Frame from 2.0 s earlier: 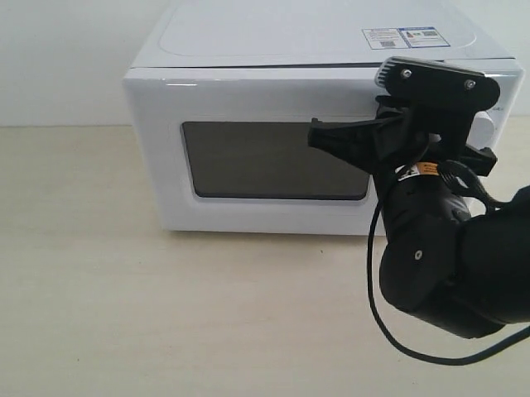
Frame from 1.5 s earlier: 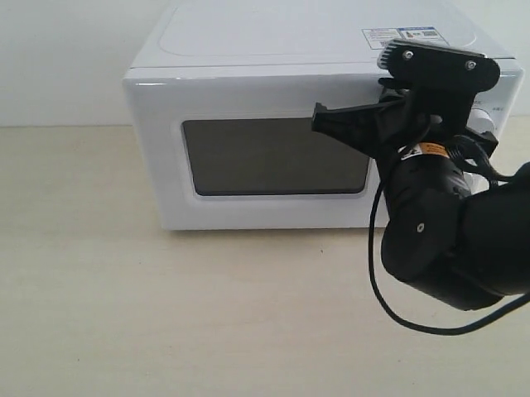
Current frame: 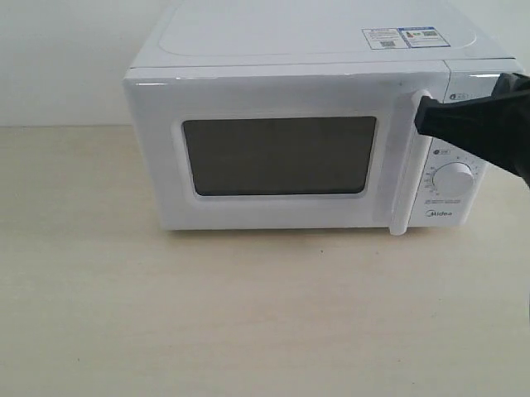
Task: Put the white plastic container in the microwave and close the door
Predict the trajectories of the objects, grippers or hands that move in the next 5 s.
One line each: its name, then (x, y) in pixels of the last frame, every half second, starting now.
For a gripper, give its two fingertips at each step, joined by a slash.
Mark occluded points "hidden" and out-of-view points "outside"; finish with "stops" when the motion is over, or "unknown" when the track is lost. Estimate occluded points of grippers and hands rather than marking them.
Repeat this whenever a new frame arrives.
robot's left gripper: (4, 98)/(6, 101) (8, 90)/(10, 93) outside outside outside outside outside outside outside stops
robot's right gripper: (511, 78)/(511, 78) (519, 74)/(520, 74) stops

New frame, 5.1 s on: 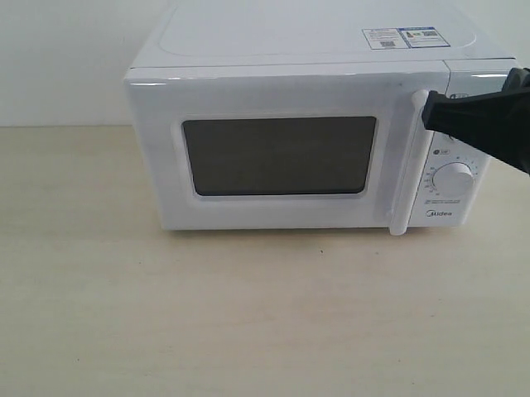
robot's right gripper: (521, 73)/(522, 73) (521, 73)/(522, 73) (521, 73)/(522, 73) outside outside outside outside outside outside outside outside

